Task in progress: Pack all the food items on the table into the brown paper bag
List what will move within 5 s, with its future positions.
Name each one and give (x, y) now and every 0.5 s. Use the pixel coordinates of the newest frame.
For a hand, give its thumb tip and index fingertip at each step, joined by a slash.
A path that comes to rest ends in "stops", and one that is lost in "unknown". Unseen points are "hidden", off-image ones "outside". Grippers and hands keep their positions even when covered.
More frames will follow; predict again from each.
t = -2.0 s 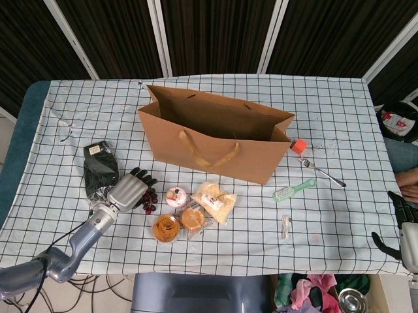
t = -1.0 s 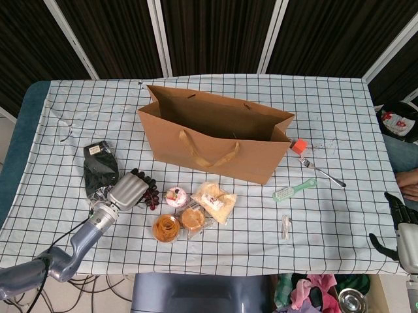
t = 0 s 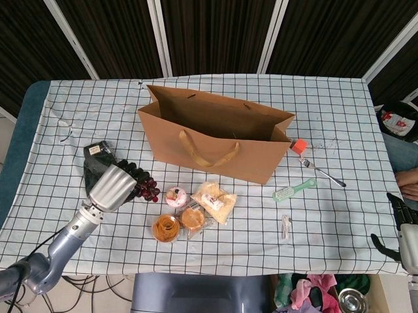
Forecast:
bunch of red grapes: (144, 187) (166, 156) (205, 111) (223, 111) hidden hidden hidden hidden hidden hidden hidden
left robot hand: (137, 192)/(149, 176) (157, 159)/(170, 140) (196, 115)/(209, 92) (214, 116)/(229, 91) (214, 131)/(237, 90) (174, 138)/(197, 97) (105, 178)/(124, 139) (103, 224)/(120, 187) (132, 237)/(154, 206) (156, 242)/(179, 214) (160, 243)/(181, 217)
right robot hand: (372, 234)/(387, 193) (383, 234)/(400, 193) (395, 234)/(415, 194) (401, 234)/(417, 194) (405, 233)/(417, 194) (408, 233)/(417, 194) (410, 234)/(417, 194) (407, 234)/(416, 194) (388, 234)/(406, 194) (387, 233)/(405, 193) (390, 233)/(409, 193)

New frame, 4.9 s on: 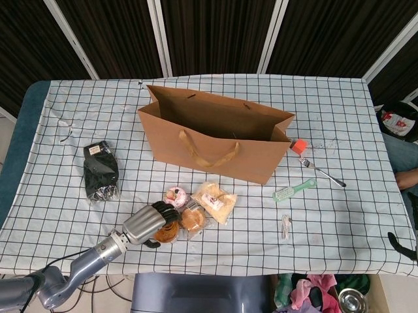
clear tub of orange snacks: (166, 229) (167, 226) (166, 216) (179, 190) (210, 138) (222, 106) (215, 113) (214, 149) hidden hidden hidden
left robot hand: (160, 245)/(181, 218) (161, 239)/(181, 215) (160, 231)/(179, 205) (173, 209)/(193, 177) (206, 162)/(225, 121) (217, 129)/(236, 87) (213, 132)/(227, 96) (208, 136)/(227, 87) (151, 151)/(160, 102) (97, 196)/(104, 155) (130, 209)/(149, 175)

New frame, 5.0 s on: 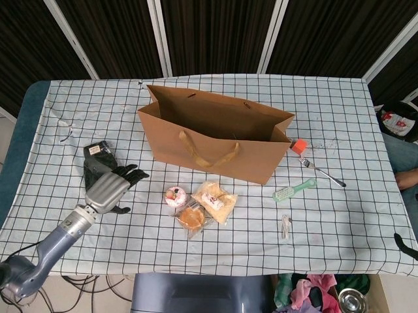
pink cupcake: (176, 197) (176, 197) (176, 197) (179, 195) (183, 192) (202, 165) (221, 126) (220, 132) hidden hidden hidden
left robot hand: (130, 209)/(149, 175) (155, 206)/(174, 178) (169, 207)/(186, 185) (172, 205)/(189, 185) (176, 202)/(193, 182) (193, 178)/(211, 152) (213, 141)/(230, 111) (214, 132)/(232, 86) (191, 134)/(207, 79) (135, 176)/(149, 129) (138, 210)/(159, 174)

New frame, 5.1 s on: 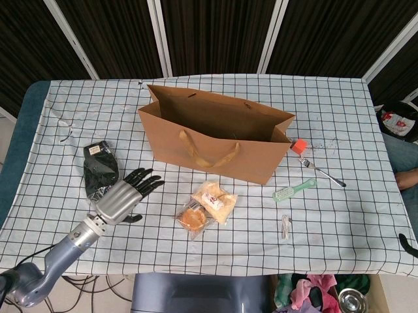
wrapped round bun: (193, 219) (193, 219) (194, 220) (193, 221) (189, 209) (189, 177) (215, 121) (219, 119) hidden hidden hidden
left robot hand: (142, 217)/(165, 183) (167, 231)/(195, 203) (179, 234)/(206, 210) (183, 230)/(204, 212) (179, 217)/(200, 197) (176, 188)/(201, 160) (201, 135)/(223, 102) (207, 134)/(227, 100) (201, 130)/(222, 85) (132, 156)/(143, 108) (59, 205)/(59, 161)
right robot hand: (400, 234)/(417, 194) (402, 234)/(417, 194) (402, 234)/(417, 194) (401, 234)/(417, 194) (399, 234)/(417, 194) (397, 235)/(417, 194) (400, 235)/(417, 194) (406, 235)/(417, 194) (405, 235)/(417, 194) (378, 234)/(394, 193) (314, 234)/(311, 190)

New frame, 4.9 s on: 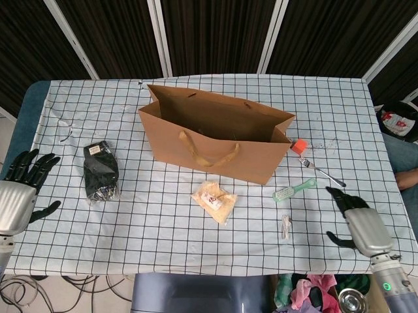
wrapped yellow bread: (214, 202) (214, 202) (214, 202) (214, 201) (213, 199) (213, 198) (215, 199) (250, 185) (290, 126) (245, 108) (221, 117)
left robot hand: (60, 202)/(60, 158) (56, 215)/(54, 173) (52, 212)/(47, 170) (47, 209)/(41, 167) (46, 209)/(39, 167) (45, 208)/(38, 169) (42, 206)/(34, 168) (45, 207)/(38, 170) (45, 207)/(38, 170) (43, 206)/(35, 168) (40, 205)/(31, 167)
right robot hand: (327, 233)/(326, 188) (263, 238)/(251, 197) (229, 230)/(216, 191) (217, 223)/(207, 184) (212, 218)/(205, 180) (213, 208)/(209, 184) (215, 207)/(209, 187) (250, 194)/(242, 168) (288, 136)/(285, 104) (245, 113)/(240, 87) (227, 115)/(223, 84)

